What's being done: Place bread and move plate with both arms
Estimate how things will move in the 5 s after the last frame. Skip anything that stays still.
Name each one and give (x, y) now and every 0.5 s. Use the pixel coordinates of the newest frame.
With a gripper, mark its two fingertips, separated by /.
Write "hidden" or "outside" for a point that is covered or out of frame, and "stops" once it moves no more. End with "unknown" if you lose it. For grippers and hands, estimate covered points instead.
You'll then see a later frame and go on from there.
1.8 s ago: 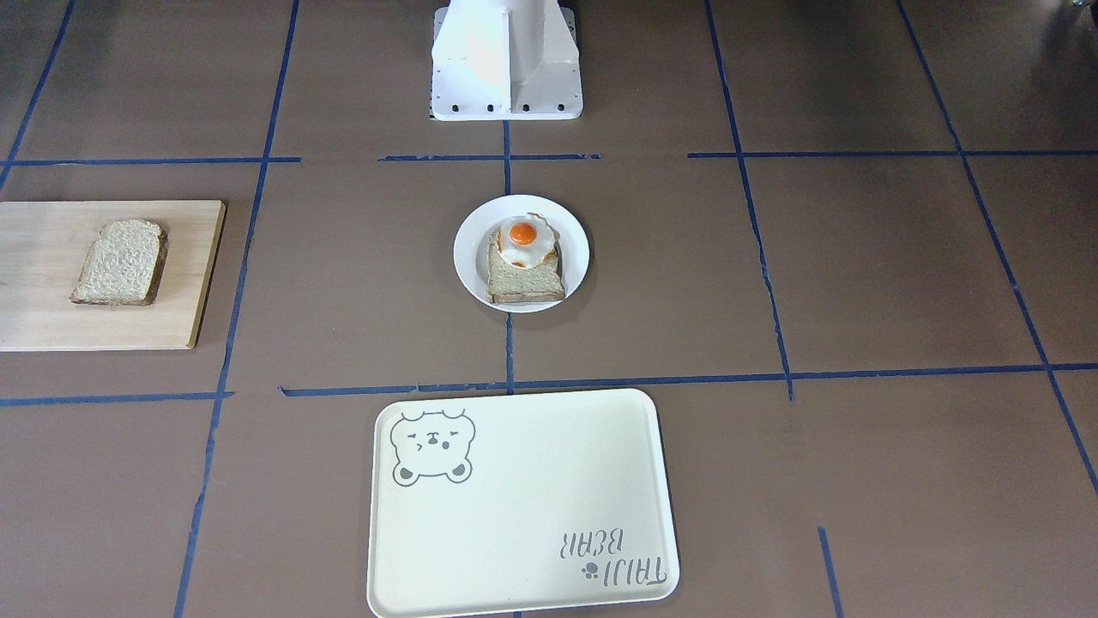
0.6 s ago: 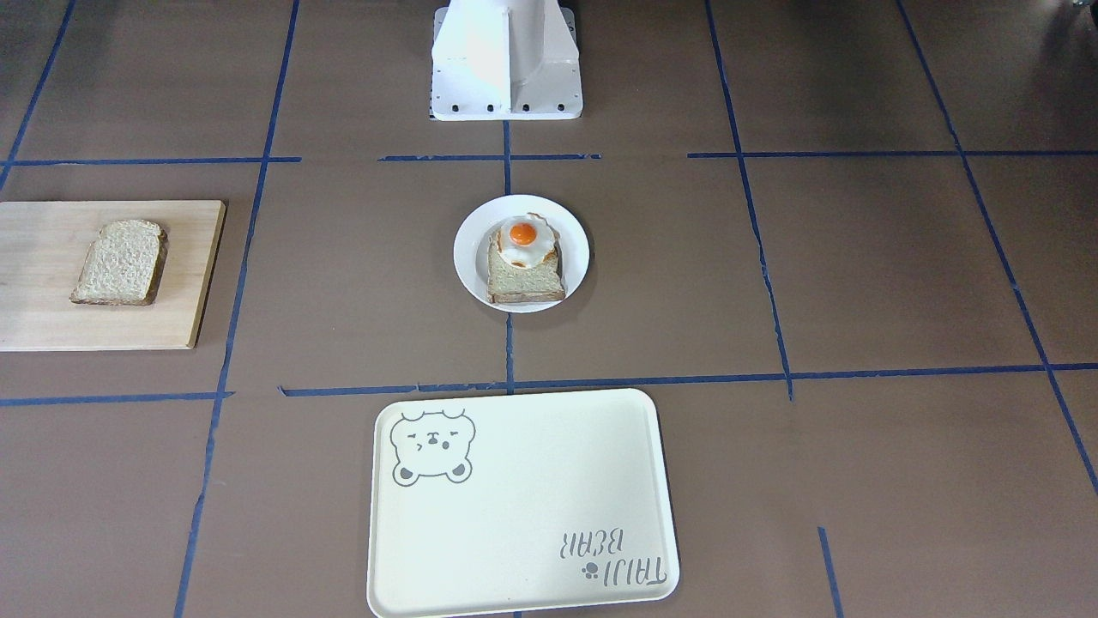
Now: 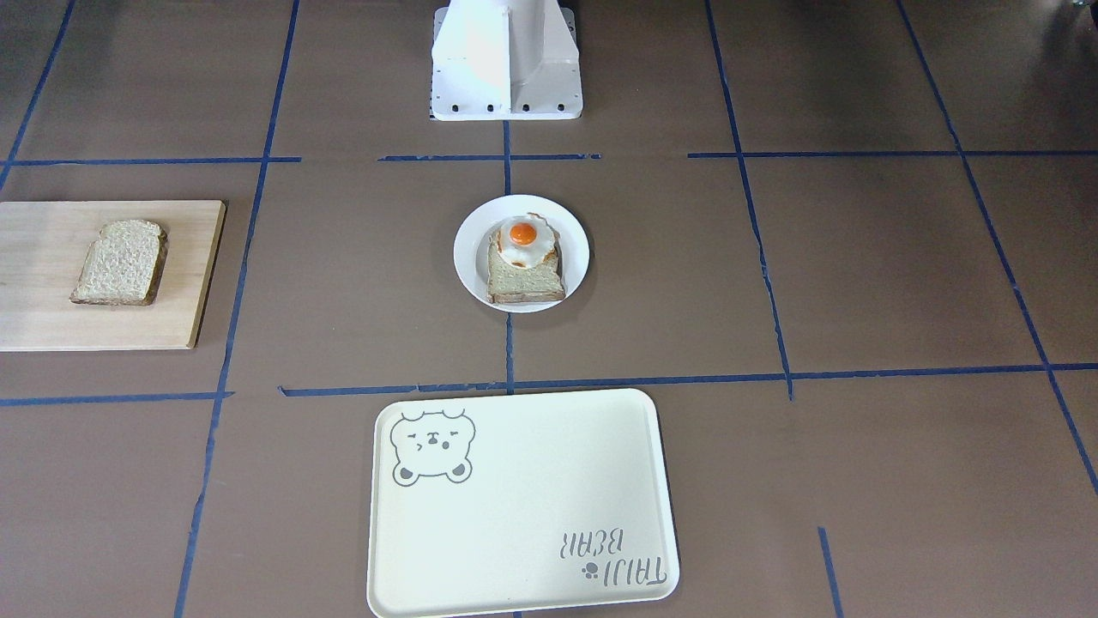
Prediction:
robot's right gripper: outside outside outside (31, 240)/outside (113, 258)/(57, 261) (136, 271)/(83, 274) (126, 257)/(73, 259) (122, 259)/(69, 260) (118, 263)/(82, 263) (107, 264)/(97, 264) (104, 264)/(100, 264)

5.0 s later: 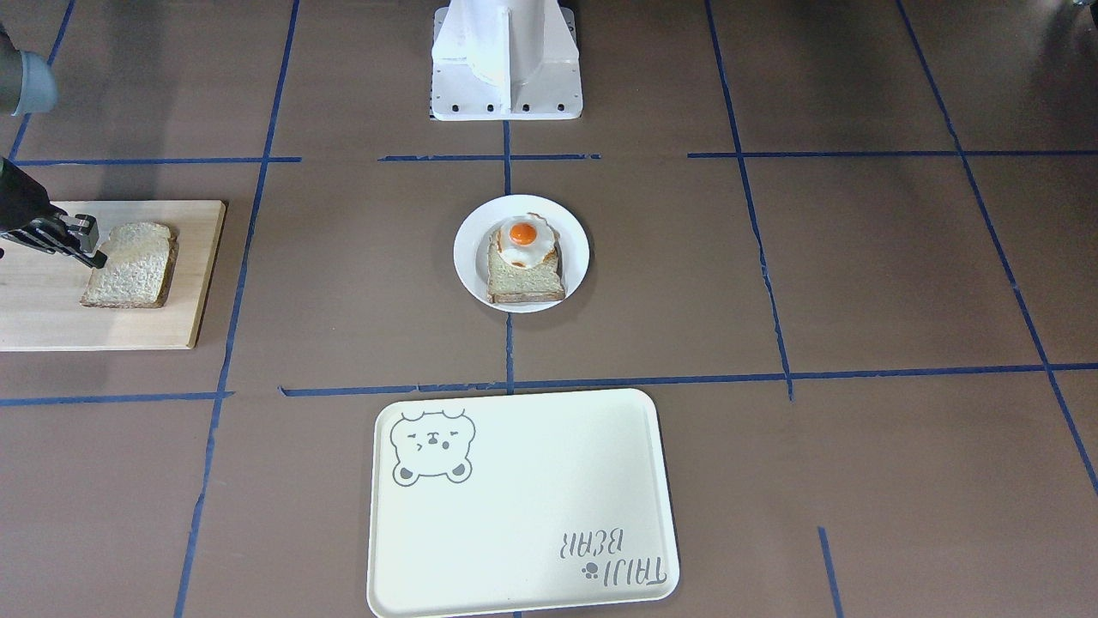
plain bread slice: (130, 264) (124, 266) (188, 261) (260, 254) (333, 248) (441, 227) (508, 221) (514, 239) (518, 245) stops
robot's left gripper: outside outside outside outside outside outside/(1094, 236) outside/(1085, 241) stops
robot's right gripper: (103, 264)/(100, 264) (92, 258)/(90, 258) (88, 248)/(87, 248) (136, 245)/(135, 246) (280, 233)/(278, 234) (438, 199)/(437, 200) (478, 207)/(477, 208) (483, 226)/(482, 227) (493, 241)/(492, 241) (490, 243)/(489, 243) (503, 235)/(476, 250)

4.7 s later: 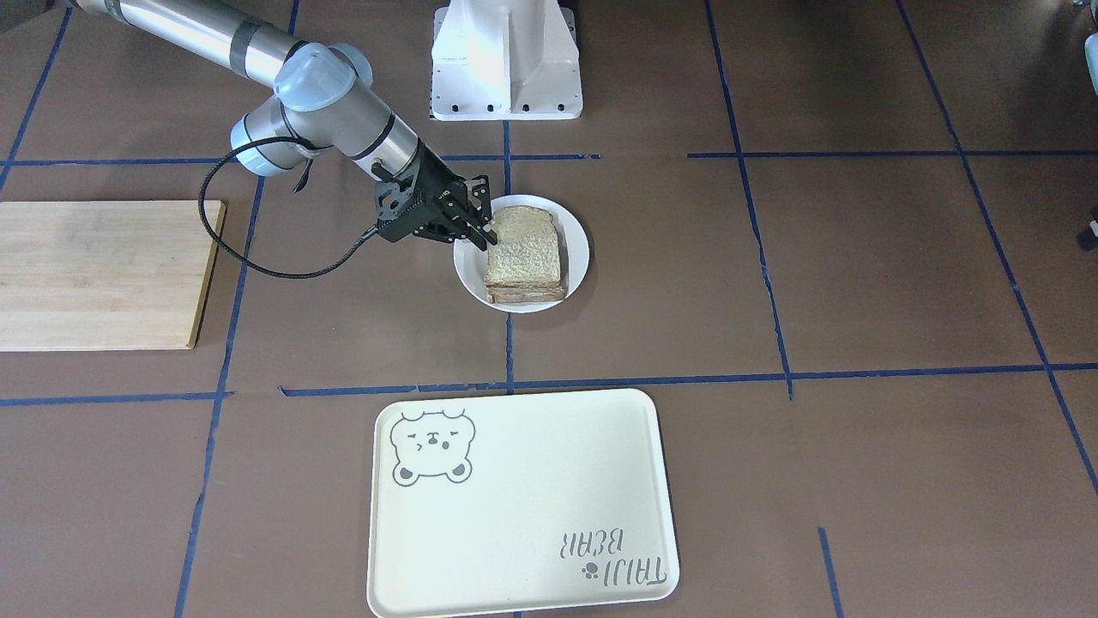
robot's left gripper: outside/(1085, 245) outside/(1050, 244) (1007, 261)/(947, 257) (883, 267)/(833, 259) (764, 279)/(722, 273) (679, 278)/(644, 270) (621, 268)/(597, 264) (594, 264)/(575, 261) (585, 260)/(566, 257) (578, 254)/(561, 251) (569, 249)/(553, 246)
robot's right gripper: (493, 241)/(488, 244) (495, 237)/(452, 260) (418, 260)/(357, 277) (316, 259)/(243, 278) (210, 260)/(133, 285) (143, 255)/(64, 282) (131, 254)/(52, 282) (125, 252)/(47, 279) stops

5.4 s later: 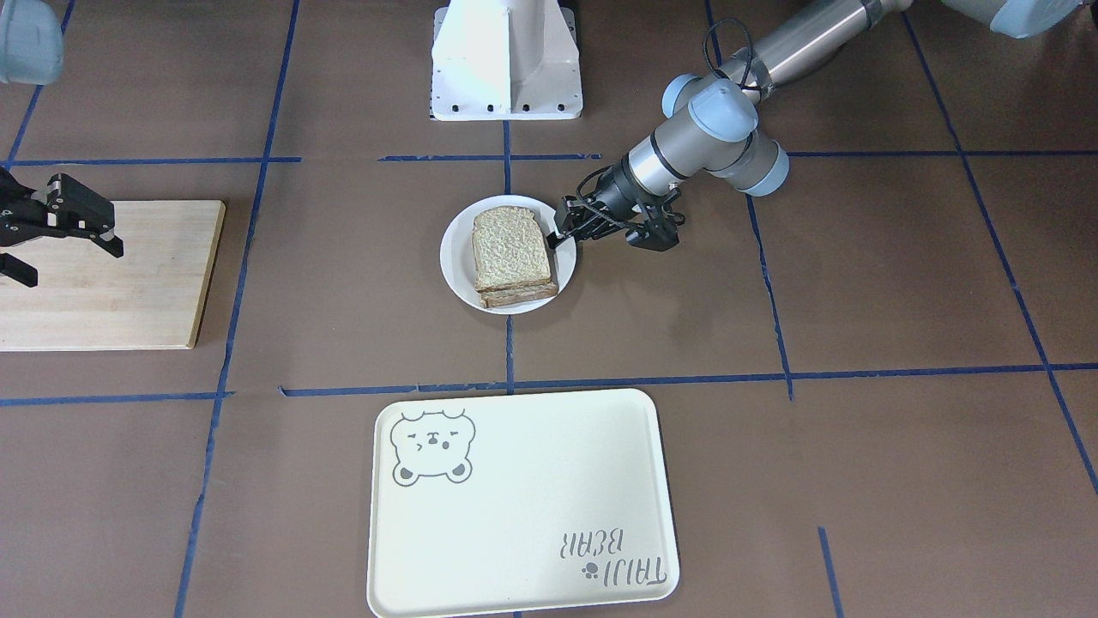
plain bread slice: (511, 249) (492, 254) (473, 259) (473, 304) (494, 391) (514, 478) (523, 506) (528, 510) stops
white round plate: (508, 254) (491, 257) (474, 260) (474, 302) (494, 384) (513, 466) (522, 494) (526, 500) stops
bread slice with egg topping: (515, 266) (498, 270) (482, 274) (484, 317) (505, 398) (526, 478) (535, 506) (539, 512) stops
robot's left gripper: (560, 248)/(547, 246) (548, 241)/(544, 240) (528, 230)/(526, 229) (501, 254)/(499, 254) (508, 333)/(507, 334) (533, 422)/(532, 424) (542, 446)/(541, 448) (555, 441)/(550, 453) (628, 380)/(602, 411) (745, 313)/(697, 333) (891, 286)/(830, 299)
robot's right gripper: (119, 251)/(41, 278) (114, 251)/(36, 279) (67, 256)/outside (26, 270)/outside outside outside outside outside outside outside outside

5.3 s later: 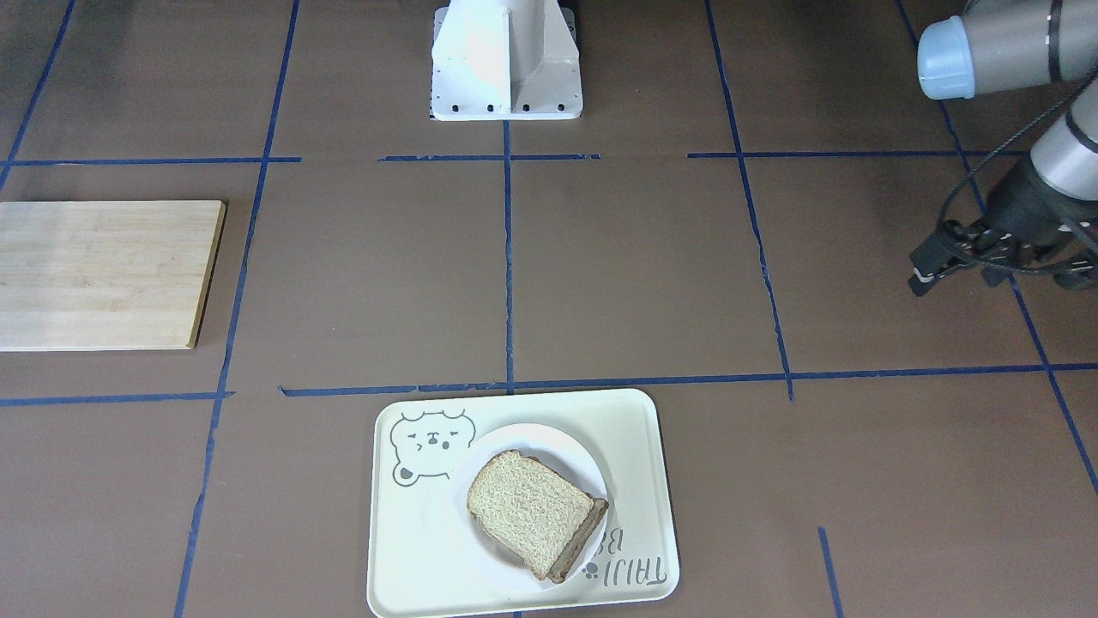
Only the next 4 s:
robot's left gripper: (981, 283)/(913, 291) outside/(1068, 263) outside outside stops

